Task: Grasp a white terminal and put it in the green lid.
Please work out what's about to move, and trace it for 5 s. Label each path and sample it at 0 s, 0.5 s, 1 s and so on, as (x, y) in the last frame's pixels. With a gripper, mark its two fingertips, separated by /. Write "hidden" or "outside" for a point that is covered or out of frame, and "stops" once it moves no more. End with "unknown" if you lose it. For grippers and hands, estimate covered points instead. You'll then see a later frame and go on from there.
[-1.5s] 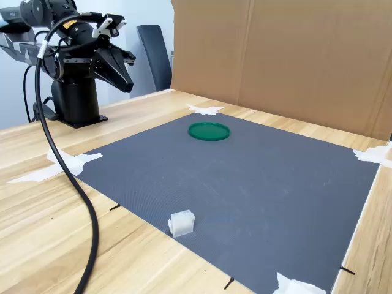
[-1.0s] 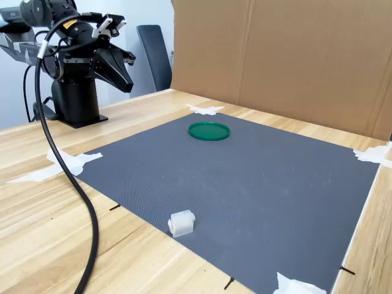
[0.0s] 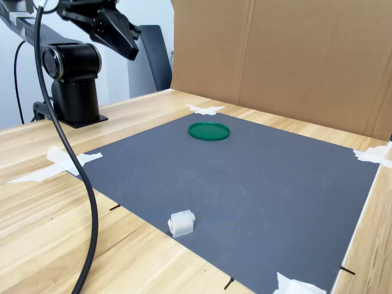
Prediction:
black robot gripper: (132, 59)/(135, 56) outside outside outside outside (160, 9)/(169, 6) (151, 24)/(160, 21) (128, 47)/(136, 44) (138, 78)/(146, 75) (149, 106)/(157, 101) (168, 119)/(177, 105)

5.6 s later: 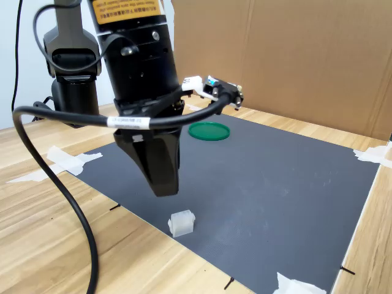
black robot gripper: (167, 195)/(170, 170) (188, 220)/(177, 190) (187, 224)/(170, 197) (188, 231)/(172, 205) (190, 237)/(174, 214) (197, 223)/(183, 202) (212, 176)/(201, 162) (227, 129)/(220, 122) (230, 101)/(224, 97) (224, 86)/(217, 83) (216, 95)/(209, 92)

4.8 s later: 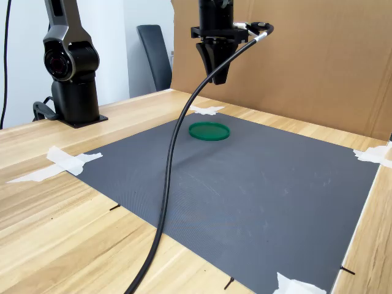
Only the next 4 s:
black robot gripper: (221, 84)/(213, 81) (210, 111)/(203, 108) (212, 122)/(201, 117) (214, 118)/(201, 112) (215, 112)/(202, 104) (211, 77)/(206, 73) (179, 39)/(180, 36) (148, 49)/(151, 46) (127, 85)/(131, 82)

